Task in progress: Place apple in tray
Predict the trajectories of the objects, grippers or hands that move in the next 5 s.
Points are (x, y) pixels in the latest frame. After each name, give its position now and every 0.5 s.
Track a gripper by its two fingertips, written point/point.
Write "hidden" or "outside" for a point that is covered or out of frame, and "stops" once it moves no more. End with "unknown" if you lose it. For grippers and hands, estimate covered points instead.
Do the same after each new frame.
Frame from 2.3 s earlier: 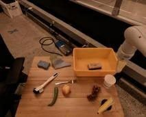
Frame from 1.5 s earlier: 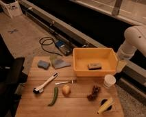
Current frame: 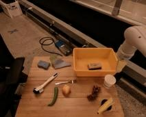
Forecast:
robot's right gripper: (117, 71)/(116, 57) (111, 68)/(106, 52) (98, 72)/(87, 56) (95, 75)/(83, 59) (93, 75)/(80, 60) (79, 78)/(65, 66) (73, 82)/(59, 73) (72, 84)/(58, 74) (71, 85)/(56, 76) (68, 91)/(54, 84) (69, 94)/(56, 87)

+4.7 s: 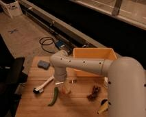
red-yellow apple: (66, 90) (65, 90) (65, 91) (65, 92) (66, 84) (70, 73) (82, 63) (83, 63) (84, 62) (87, 58) (88, 59)
robot's right gripper: (68, 92)/(55, 86) (70, 94)/(58, 87) (72, 93)/(63, 87) (67, 92)/(65, 90) (66, 85)/(65, 84) (72, 71)/(71, 71) (83, 64)/(82, 63) (84, 64)/(83, 63) (85, 61)/(84, 60) (89, 60)/(87, 56) (92, 65)/(90, 54)

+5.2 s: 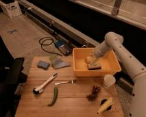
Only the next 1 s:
red-yellow apple: (89, 60) (87, 58) (86, 58)
robot's right gripper: (92, 67)/(89, 54) (89, 68)/(85, 56) (89, 68)/(85, 56)

